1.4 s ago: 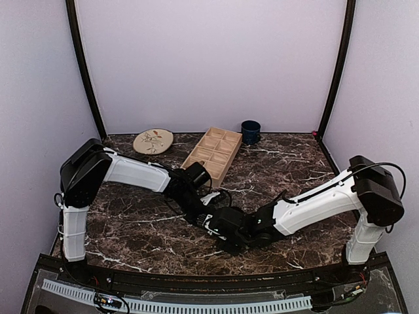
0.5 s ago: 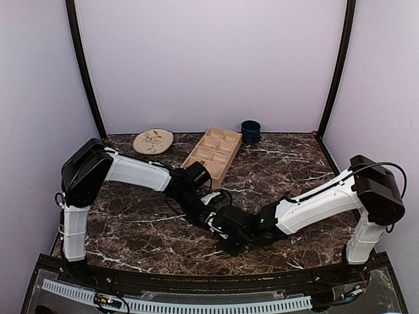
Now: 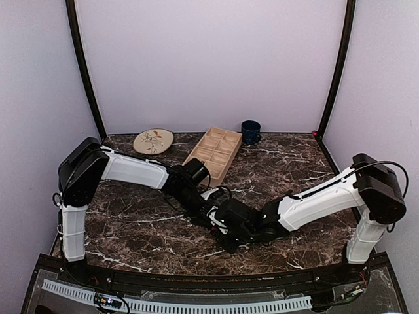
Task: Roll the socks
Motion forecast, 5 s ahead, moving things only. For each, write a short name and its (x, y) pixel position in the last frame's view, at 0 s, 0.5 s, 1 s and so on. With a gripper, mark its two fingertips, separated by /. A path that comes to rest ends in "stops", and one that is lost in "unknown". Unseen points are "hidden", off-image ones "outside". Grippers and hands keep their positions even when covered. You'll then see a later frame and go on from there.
black, orange and red argyle socks: (226, 228) (226, 230) (226, 231) (227, 233) (234, 238) (230, 238) (219, 228) (218, 226) (223, 227) (225, 227) (227, 228)
left gripper: (212, 227)/(216, 223) (212, 225)/(216, 221) (213, 222)/(216, 218) (212, 221)/(215, 216) (206, 223)/(209, 219) (203, 224)/(206, 220) (194, 227)/(198, 223) (191, 230)/(197, 225) (199, 232)/(206, 225) (205, 232)/(212, 225) (210, 231)/(216, 225)
right gripper: (218, 241)/(218, 230) (218, 242)/(219, 232) (218, 243)/(220, 233) (220, 244)/(222, 235) (228, 247)/(230, 240) (223, 246)/(227, 238) (213, 235)/(217, 227) (213, 232)/(217, 225) (215, 233)/(219, 226) stops

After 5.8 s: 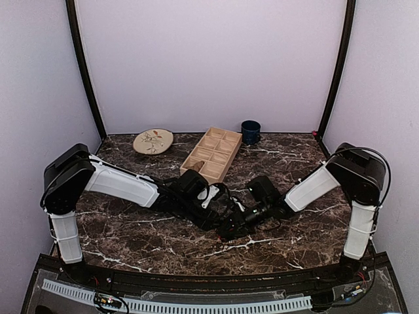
black, orange and red argyle socks: (231, 228) (235, 225) (240, 221) (243, 220) (247, 218) (248, 216) (244, 216) (229, 224) (226, 227) stops
left gripper: (217, 230)/(223, 224) (221, 228)/(227, 222) (226, 225)/(232, 220) (232, 223)/(237, 218) (236, 221)/(241, 216) (236, 220)/(242, 214) (232, 220)/(237, 215) (211, 225)/(216, 220) (207, 229)/(212, 224) (207, 234)/(213, 229) (208, 233)/(213, 228)
right gripper: (221, 234)/(224, 228) (224, 232)/(227, 225) (230, 229)/(230, 221) (234, 225)/(235, 218) (238, 222)/(239, 214) (241, 220)/(242, 213) (240, 221)/(240, 214) (225, 231)/(224, 225) (222, 235)/(220, 229) stops

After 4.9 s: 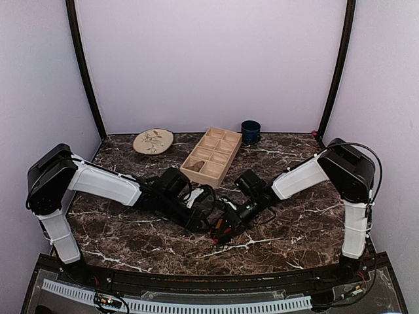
right gripper: (221, 237)/(219, 232) (221, 238)/(219, 233) (221, 238)/(219, 233) (221, 239)/(218, 234) (222, 239)/(218, 234) (225, 237)/(221, 231) (231, 232)/(228, 226) (237, 228)/(235, 220) (240, 229)/(235, 220) (236, 236)/(231, 225) (230, 239)/(226, 228)

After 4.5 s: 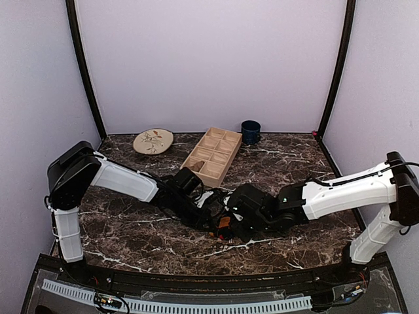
right gripper: (236, 236)/(230, 225) (229, 239)/(225, 228) (224, 241)/(221, 230) (222, 242)/(220, 230) (222, 242)/(220, 231) (221, 244)/(219, 233) (219, 247)/(217, 236) (220, 244)/(218, 233) (221, 244)/(219, 233) (223, 243)/(221, 232) (225, 242)/(225, 232)

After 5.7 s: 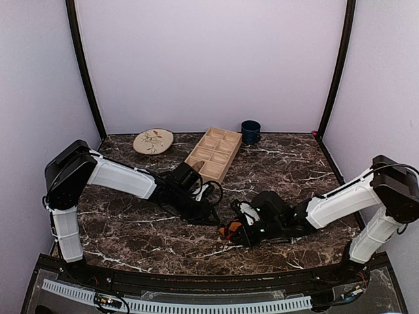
black, orange and red argyle socks: (234, 230) (236, 230) (238, 230) (241, 232) (245, 233) (246, 234) (245, 234) (247, 234) (249, 233) (250, 231) (252, 232)
left gripper: (216, 226)/(220, 221) (215, 226)/(219, 221) (218, 228)/(223, 223) (225, 232)/(230, 228) (229, 237)/(233, 233) (231, 239)/(236, 234) (232, 237)/(237, 232) (234, 236)/(239, 231) (237, 235)/(241, 231) stops
right gripper: (232, 241)/(234, 233) (233, 240)/(236, 233) (235, 239)/(238, 233) (239, 240)/(241, 234) (241, 241)/(244, 235) (242, 241)/(245, 235) (242, 240)/(245, 235) (243, 240)/(245, 234) (248, 236)/(248, 230) (253, 233)/(252, 226) (265, 228)/(263, 222)

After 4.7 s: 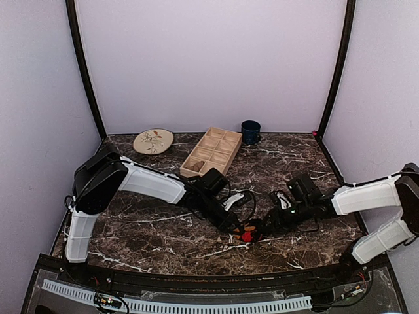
black, orange and red argyle socks: (251, 232) (252, 232) (252, 233) (251, 233) (248, 232) (245, 231) (244, 230) (243, 229) (243, 228) (244, 229) (245, 231)
left gripper: (239, 235)/(243, 231) (239, 234)/(242, 230) (238, 234)/(242, 230) (238, 234)/(242, 230) (238, 234)/(242, 230) (234, 234)/(238, 230) (233, 233)/(237, 230) (231, 233)/(235, 229) (230, 232)/(235, 229) (232, 233)/(237, 229) (235, 233)/(239, 230)
right gripper: (260, 232)/(259, 225) (269, 225)/(267, 221) (270, 228)/(268, 223) (263, 237)/(263, 230) (255, 236)/(254, 229) (253, 236)/(252, 229) (259, 230)/(257, 224) (266, 225)/(262, 219) (268, 223)/(264, 217) (258, 232)/(256, 224) (248, 241)/(247, 231)

